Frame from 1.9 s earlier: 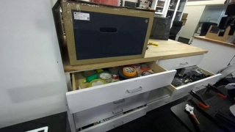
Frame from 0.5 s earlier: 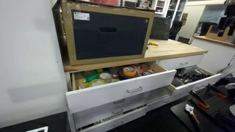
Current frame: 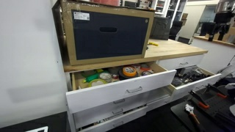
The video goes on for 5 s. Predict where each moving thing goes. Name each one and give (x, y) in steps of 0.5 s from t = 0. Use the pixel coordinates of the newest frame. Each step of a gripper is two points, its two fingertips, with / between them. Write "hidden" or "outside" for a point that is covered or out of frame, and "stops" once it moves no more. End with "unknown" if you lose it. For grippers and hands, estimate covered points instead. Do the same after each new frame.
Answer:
gripper: (218, 40)/(210, 41) (207, 46)/(198, 47) (196, 56)/(187, 56) (185, 66)/(176, 65) (190, 68)/(181, 69) (197, 69)/(186, 69) (206, 69)/(195, 66) (205, 64)/(195, 60) (203, 62)/(194, 58) (198, 66)/(189, 62) (195, 68)/(186, 64)

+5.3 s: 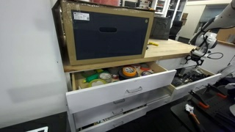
gripper: (195, 68)/(187, 64) (195, 67)/(187, 64) (194, 68)/(186, 63) (191, 69)/(184, 64) (191, 70)/(185, 64) (191, 70)/(184, 65) (191, 70)/(184, 65) (191, 70)/(184, 65) (192, 71)/(185, 65) (193, 72)/(186, 66) (193, 72)/(186, 66)

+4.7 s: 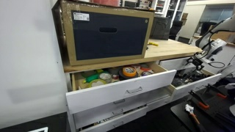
gripper: (194, 72)/(187, 66) (193, 71)/(186, 66) (191, 70)/(184, 65) (192, 70)/(184, 65) (192, 70)/(184, 65) (191, 70)/(184, 65) (191, 70)/(184, 65) (188, 68)/(181, 62) (190, 66)/(183, 60) (196, 62)/(188, 55) (194, 56)/(186, 51)

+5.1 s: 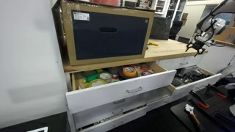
gripper: (195, 57)/(186, 52) (207, 56)/(197, 53) (200, 63)/(190, 61) (196, 70)/(186, 67) (197, 73)/(187, 69) (211, 78)/(201, 73) (204, 71)/(196, 65) (205, 69)/(197, 63) (209, 69)/(201, 63) stops

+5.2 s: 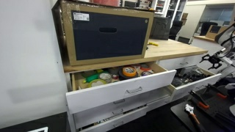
gripper: (209, 69)/(201, 63) (209, 69)/(201, 63) (209, 69)/(201, 63) (209, 69)/(201, 63) (209, 69)/(201, 63) (209, 69)/(201, 63) (209, 70)/(201, 63) (208, 68)/(201, 62) (205, 67)/(198, 60) (200, 67)/(194, 60) (198, 67)/(192, 60)

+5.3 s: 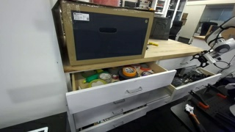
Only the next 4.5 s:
white drawer with metal handle: (180, 63) (180, 63) (180, 63) (180, 63) (180, 63) (180, 63) (180, 63) (181, 64) (183, 65) (186, 66)
gripper: (197, 68)/(191, 61) (194, 68)/(189, 61) (191, 69)/(185, 63) (189, 71)/(184, 65) (189, 72)/(183, 66) (189, 72)/(183, 66) (189, 72)/(183, 66) (190, 73)/(184, 67) (194, 75)/(187, 68) (202, 78)/(194, 71)

